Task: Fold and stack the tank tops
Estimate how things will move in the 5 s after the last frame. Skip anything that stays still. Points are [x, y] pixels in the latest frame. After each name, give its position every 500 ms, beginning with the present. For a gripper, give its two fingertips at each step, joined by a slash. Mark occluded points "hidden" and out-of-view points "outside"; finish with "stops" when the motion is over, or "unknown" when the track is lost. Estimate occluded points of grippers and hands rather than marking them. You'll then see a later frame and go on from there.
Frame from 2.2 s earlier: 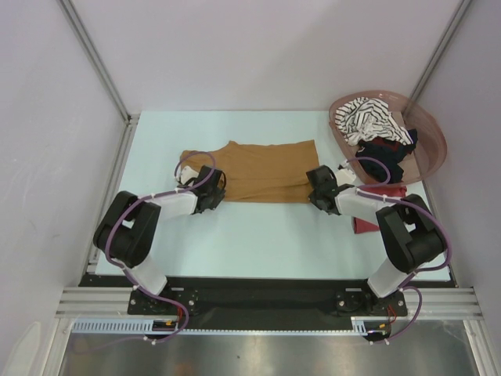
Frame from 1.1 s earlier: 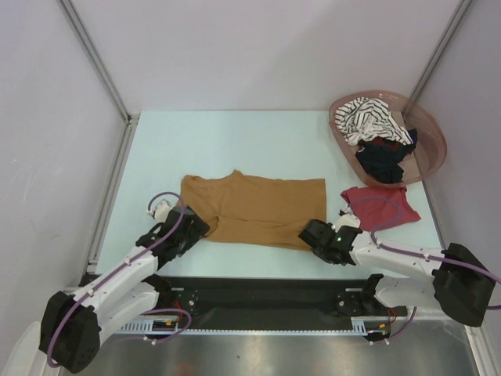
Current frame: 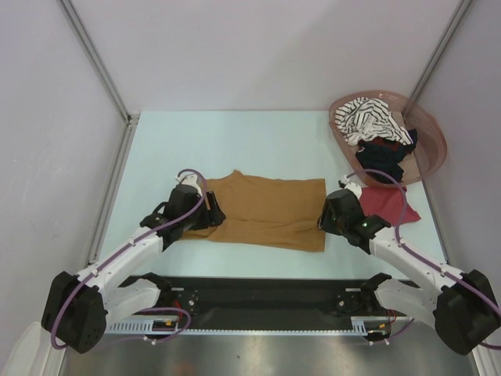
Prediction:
robot's left gripper: [207, 220]/[224, 216] [212, 222]/[228, 219] [218, 223]/[226, 223] [224, 224]/[224, 224] [224, 216]/[224, 216] [221, 213]/[228, 213] [224, 220]/[233, 220] [231, 223]/[231, 223] [229, 210]/[229, 210] [229, 209]/[229, 209] [222, 210]/[227, 210]
robot's right gripper: [319, 221]/[328, 224] [311, 221]/[323, 223] [316, 221]/[316, 221] [322, 225]/[322, 225] [331, 222]/[331, 222] [330, 220]/[330, 220] [328, 218]/[328, 218] [328, 217]/[328, 217] [327, 214]/[327, 214] [326, 212]/[326, 212] [323, 206]/[326, 207]

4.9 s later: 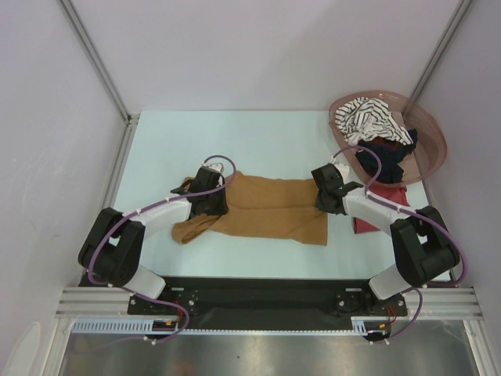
robot's left gripper: [224, 210]/[227, 210] [207, 202]/[226, 201] [217, 172]/[236, 171] [225, 174]/[242, 175] [225, 173]/[242, 174] [225, 172]/[241, 173] [229, 171]/[243, 172] [238, 173]/[238, 173] [237, 168]/[237, 168] [233, 173]/[233, 173] [232, 183]/[232, 183]
robot's right gripper: [323, 206]/[325, 206] [324, 199]/[334, 202] [316, 175]/[324, 176] [320, 179]/[329, 180] [320, 178]/[326, 179] [321, 179]/[326, 179] [323, 178]/[323, 178] [323, 178]/[323, 178] [323, 173]/[323, 173] [324, 180]/[324, 180] [327, 186]/[327, 186]

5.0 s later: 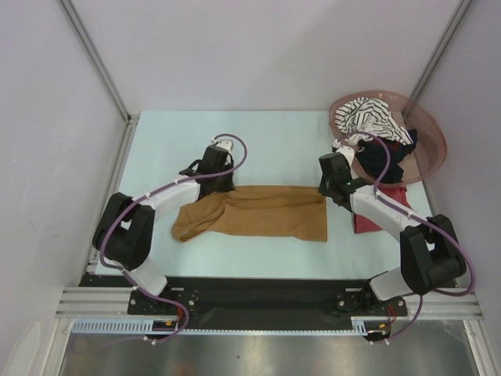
robot's left gripper: [232, 185]/[232, 185] [229, 195]/[229, 195] [227, 199]/[227, 199] [227, 193]/[227, 193] [222, 214]/[225, 214] [207, 217]/[221, 216] [204, 216]/[223, 214] [220, 216]/[235, 216] [226, 229]/[230, 229] [213, 227]/[227, 228] [209, 209]/[224, 208]
robot's right gripper: [327, 187]/[327, 187] [326, 200]/[326, 200] [327, 207]/[327, 207] [327, 210]/[327, 210] [327, 221]/[327, 221] [326, 224]/[336, 228] [314, 218]/[322, 220] [315, 227]/[323, 229] [316, 235]/[319, 235] [316, 232]/[326, 234] [311, 235]/[321, 237]

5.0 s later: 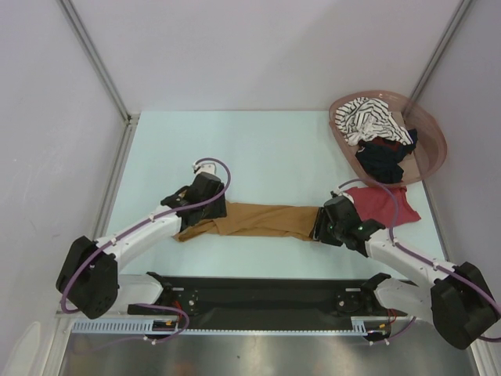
robot's left gripper: [209, 209]/[224, 209] [207, 210]/[222, 209] [205, 212]/[220, 211] [195, 208]/[210, 205] [191, 224]/[208, 217] [178, 234]/[197, 224] [168, 237]/[184, 225] [172, 239]/[181, 230] [171, 230]/[171, 230] [170, 213]/[170, 213] [156, 227]/[170, 208]
robot's right gripper: [311, 235]/[321, 238] [321, 232]/[321, 232] [330, 231]/[330, 231] [325, 231]/[335, 234] [320, 213]/[334, 217] [318, 209]/[330, 213] [317, 207]/[326, 210] [319, 209]/[325, 211] stops

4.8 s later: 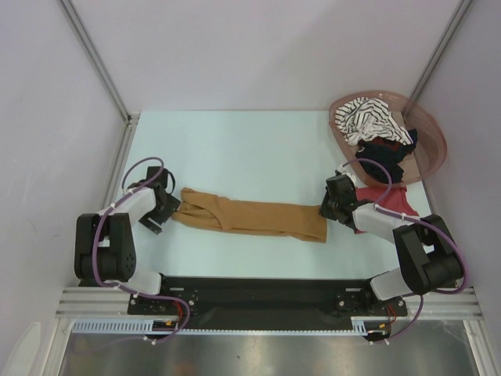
brown tank top: [250, 217] [250, 217] [250, 217] [250, 217] [250, 217] [253, 211] [248, 202] [258, 197] stops
robot's left gripper: [159, 230]/[172, 213] [152, 213]/[171, 194] [163, 224]/[181, 206] [185, 239]/[197, 221] [193, 228]/[198, 216] [194, 210]/[194, 210] [211, 166]/[211, 166] [251, 151]/[263, 143] [213, 148]/[233, 139] [208, 197]/[231, 192] [210, 231]/[232, 228]
robot's right gripper: [321, 210]/[322, 211] [321, 210]/[325, 211] [322, 212]/[325, 213] [322, 212]/[324, 213] [322, 212]/[323, 212] [321, 212]/[322, 213] [286, 238]/[287, 238] [259, 251]/[268, 252] [273, 260]/[277, 260] [269, 249]/[279, 248] [264, 256]/[264, 256]

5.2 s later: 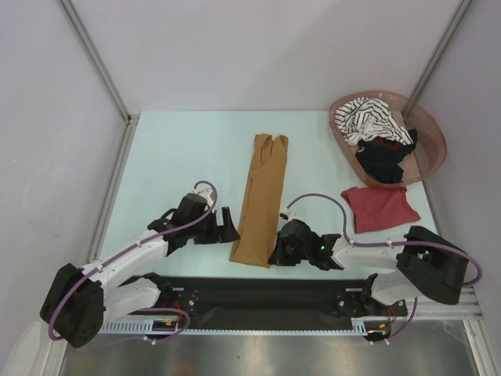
brown tank top: [261, 201] [263, 203] [265, 204] [265, 204] [265, 204] [265, 202] [265, 194] [266, 185] [266, 182] stops
robot's left gripper: [217, 239]/[239, 237] [230, 257]/[251, 258] [232, 262]/[250, 261] [237, 262]/[246, 262] [236, 267]/[236, 267] [238, 260]/[238, 260] [240, 227]/[240, 227] [245, 203]/[245, 203] [246, 191]/[246, 191] [249, 177]/[249, 177] [247, 179]/[251, 178]
robot's right gripper: [270, 261]/[270, 261] [280, 268]/[289, 269] [277, 266]/[287, 267] [275, 266]/[282, 266] [275, 272]/[275, 272] [276, 259]/[276, 259] [281, 225]/[281, 225] [286, 203]/[286, 203] [285, 192]/[285, 192] [286, 180]/[286, 180] [285, 179]/[286, 180]

